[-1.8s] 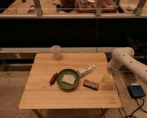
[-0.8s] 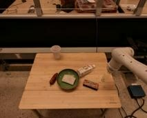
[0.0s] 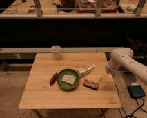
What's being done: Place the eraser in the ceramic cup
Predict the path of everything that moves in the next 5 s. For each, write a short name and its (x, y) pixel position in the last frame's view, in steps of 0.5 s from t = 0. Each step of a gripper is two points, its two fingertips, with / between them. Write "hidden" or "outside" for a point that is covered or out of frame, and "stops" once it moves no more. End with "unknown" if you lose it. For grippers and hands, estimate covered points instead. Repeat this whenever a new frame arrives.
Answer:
red and black eraser: (91, 85) (91, 85) (91, 85) (91, 85) (91, 85) (91, 85) (91, 85) (90, 84) (89, 80) (87, 77) (86, 73)
robot's right gripper: (100, 80)/(107, 69) (95, 80)/(103, 71) (91, 82)/(99, 72) (89, 83)/(95, 73) (87, 84)/(93, 73) (86, 85)/(91, 73) (89, 89)/(94, 74) (87, 89)/(92, 75) (87, 89)/(91, 75) (88, 89)/(91, 76) (88, 87)/(90, 78)

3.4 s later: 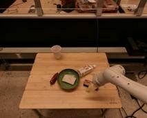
red and black eraser: (91, 85) (89, 81) (88, 78) (86, 74) (84, 71) (83, 67) (81, 64) (80, 60) (78, 57) (77, 53) (74, 50)
robot's right gripper: (87, 89)/(91, 75) (87, 88)/(91, 75) (88, 89)/(91, 75) (88, 88)/(90, 77) (89, 85)/(90, 79) (90, 84)/(90, 81) (92, 78)/(92, 75) (92, 67)/(93, 64) (89, 59)/(89, 56) (80, 53)/(80, 50) (71, 48)/(72, 45)

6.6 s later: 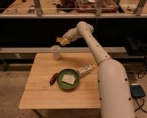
red and black eraser: (63, 41) (61, 40) (59, 41) (58, 42) (58, 42) (58, 43) (58, 43) (57, 44) (57, 45) (57, 46) (57, 47)
robot's right gripper: (62, 41)/(62, 38) (60, 40)/(60, 37) (58, 41)/(59, 38) (58, 41)/(59, 38) (57, 41)/(59, 39) (56, 42)/(58, 39) (57, 42)/(58, 40) (55, 44)/(59, 39) (55, 45)/(59, 39) (55, 45)/(59, 40) (53, 48)/(59, 38)

